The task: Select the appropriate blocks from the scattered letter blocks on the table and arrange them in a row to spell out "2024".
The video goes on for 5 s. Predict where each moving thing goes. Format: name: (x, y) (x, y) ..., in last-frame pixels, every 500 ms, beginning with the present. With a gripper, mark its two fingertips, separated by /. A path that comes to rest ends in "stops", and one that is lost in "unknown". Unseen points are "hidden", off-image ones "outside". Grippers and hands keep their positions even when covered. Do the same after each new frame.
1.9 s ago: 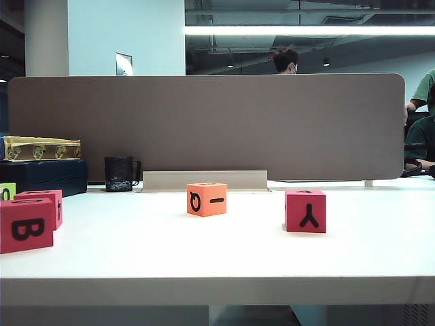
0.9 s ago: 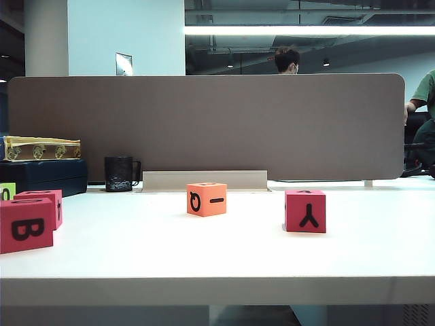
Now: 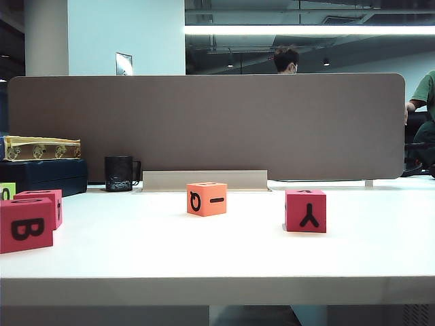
red block with letters B and T: (25, 225) (25, 225) (25, 225) (25, 225) (25, 225) (25, 225) (25, 225) (25, 225) (39, 222) (99, 203) (120, 204)
robot's left gripper: outside outside outside outside outside outside/(4, 141) (6, 156)/(33, 157) outside/(29, 207) (10, 214)/(38, 219) (71, 204)/(99, 203) (113, 179)/(148, 170)
robot's right gripper: outside outside outside outside outside/(287, 0) (235, 32)/(236, 33) (257, 49)/(258, 50) (256, 46)/(257, 47) (253, 44)/(254, 45) (253, 44)/(254, 45) (258, 47)/(259, 48)

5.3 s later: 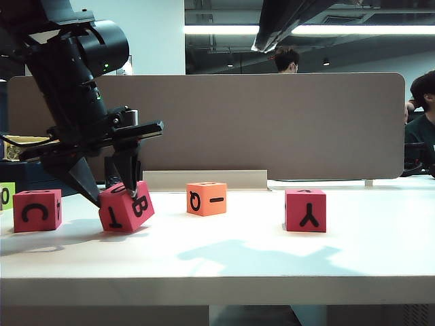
red block with C and 5: (37, 211) (37, 211) (37, 211) (37, 211) (37, 211) (37, 211) (37, 211) (38, 210) (49, 210) (66, 211) (77, 212)
robot's left gripper: (103, 205)/(131, 199) (95, 206)/(144, 198) (93, 168)/(146, 165) (38, 155)/(75, 173) (28, 162)/(54, 178) (41, 160)/(55, 179) (37, 182)/(40, 201) (38, 194)/(40, 208) (35, 196)/(58, 203) (58, 199)/(88, 196) (68, 192)/(100, 186)
robot's right gripper: (260, 48)/(261, 49) (260, 49)/(261, 49) (262, 49)/(263, 50) (264, 51)/(265, 51) (234, 8)/(235, 9) (193, 14)/(194, 15) (196, 17)/(197, 18) (200, 20)/(202, 21) stops

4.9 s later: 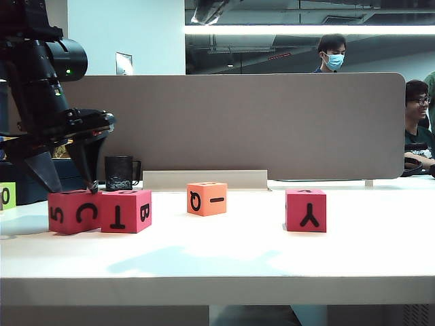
red block with C and 5: (75, 212) (81, 211) (82, 211) (83, 211) (87, 210) (91, 210) stops
robot's left gripper: (62, 198)/(94, 194) (61, 167)/(93, 164) (31, 170)/(31, 170) (59, 198)/(61, 198) (79, 200)/(80, 200) (83, 192)/(84, 192) (130, 127)/(131, 126) (177, 138)/(192, 136) (188, 169)/(215, 175) (191, 182)/(220, 189) (193, 186)/(218, 191)
robot's right gripper: (200, 20)/(201, 21) (200, 20)/(201, 21) (198, 19)/(199, 19) (196, 17)/(197, 18) (196, 17)/(197, 18) (196, 17)/(197, 18) (237, 40)/(238, 40) outside outside (304, 1)/(305, 1) (304, 0)/(305, 1)

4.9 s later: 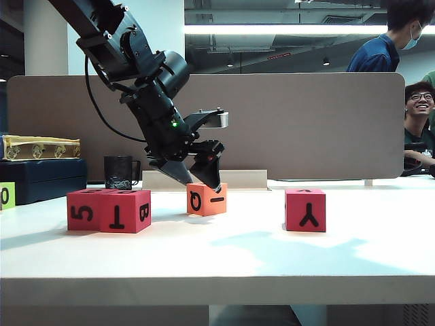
orange block with letters Q and I: (207, 199) (208, 199) (203, 186) (200, 180) (189, 199) (188, 211) stops
robot's left gripper: (193, 186)/(219, 191) (194, 190)/(214, 194) (186, 170)/(208, 170) (178, 174)/(206, 169) (164, 200)/(195, 197) (159, 202)/(214, 196) (176, 132)/(224, 122) (141, 40)/(179, 29) (128, 10)/(133, 8) outside outside
robot's right gripper: (304, 0)/(305, 1) (304, 0)/(305, 1) (304, 0)/(305, 1) (305, 1)/(306, 1) (306, 1)/(307, 1) (306, 1)/(307, 1) (314, 6)/(315, 6) (323, 101)/(325, 101) (304, 137)/(305, 137) (287, 167)/(323, 169) (274, 200)/(331, 202)

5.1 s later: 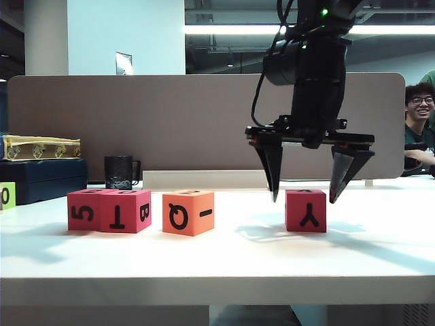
orange block with letters Q and I: (188, 213) (188, 213) (179, 213) (171, 213) (171, 213) (171, 213) (171, 213) (169, 213) (161, 212) (153, 212) (152, 212)
red block with letter Y: (305, 211) (291, 211) (249, 208) (234, 213) (227, 213) (225, 213) (225, 213) (218, 213) (201, 212) (193, 212) (191, 212)
robot's right gripper: (274, 202)/(331, 204) (275, 204)/(311, 206) (224, 197)/(261, 206) (206, 193)/(253, 205) (197, 182)/(243, 197) (229, 170)/(261, 179) (262, 185)/(264, 185) (241, 207)/(242, 207) (215, 203)/(216, 203) (224, 191)/(225, 191) (182, 184)/(183, 185)

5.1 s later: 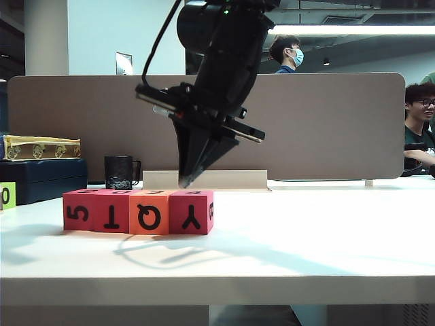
robot's right gripper: (181, 186)/(182, 187) (152, 201)/(153, 202) (143, 207)/(144, 207) (145, 207)/(146, 207) (133, 208)/(134, 208) (118, 198)/(119, 199) (117, 209)/(118, 209) (118, 206)/(119, 206) (151, 220)/(152, 220) (184, 220)/(185, 220) (194, 217)/(194, 217)

